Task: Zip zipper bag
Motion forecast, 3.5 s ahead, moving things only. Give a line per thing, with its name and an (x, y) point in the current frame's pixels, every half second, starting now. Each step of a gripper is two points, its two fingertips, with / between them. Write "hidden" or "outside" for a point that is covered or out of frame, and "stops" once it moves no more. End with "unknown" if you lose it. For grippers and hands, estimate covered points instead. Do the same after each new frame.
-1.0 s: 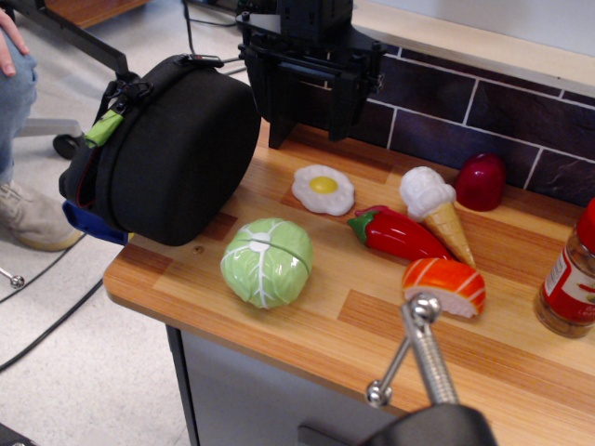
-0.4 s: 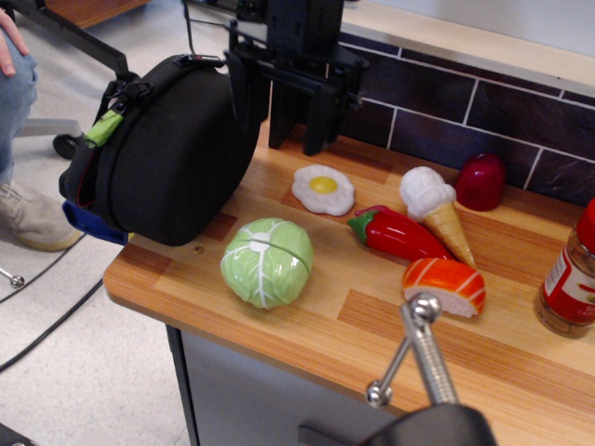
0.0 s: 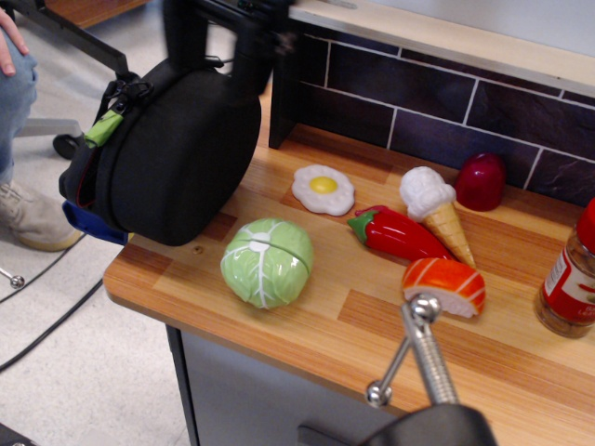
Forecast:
green zipper pull: (104, 128) (104, 128) (104, 128) hidden hidden (102, 125) (84, 148) (82, 151)
black robot gripper: (186, 72)/(245, 98) (87, 106)/(134, 145) (69, 111)/(113, 151) (83, 137)/(115, 162) (86, 134)/(103, 145) (75, 138)/(87, 146) (58, 165)/(69, 174) (58, 176)/(69, 183)

